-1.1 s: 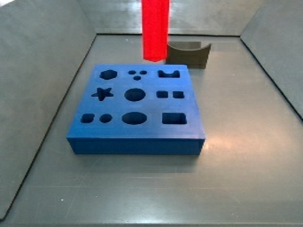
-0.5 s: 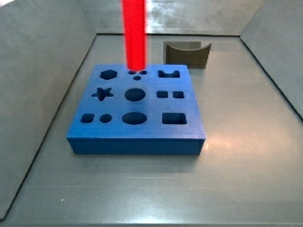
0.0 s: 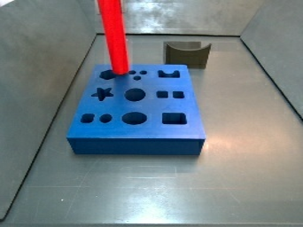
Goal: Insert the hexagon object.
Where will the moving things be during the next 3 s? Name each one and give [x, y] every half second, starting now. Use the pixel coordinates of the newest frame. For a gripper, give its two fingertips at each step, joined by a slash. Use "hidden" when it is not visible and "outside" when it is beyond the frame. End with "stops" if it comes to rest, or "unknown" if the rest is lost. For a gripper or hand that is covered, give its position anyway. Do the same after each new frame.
red hexagonal peg: [115, 35] [104, 39] [97, 42] [102, 40] [108, 40] [100, 42] [101, 53]
gripper: [121, 11]/[102, 12] [110, 16]/[90, 16] [101, 17]/[82, 18] [108, 15]/[88, 16] [115, 16]/[96, 17] [102, 18]/[83, 18] [106, 32]/[88, 33]

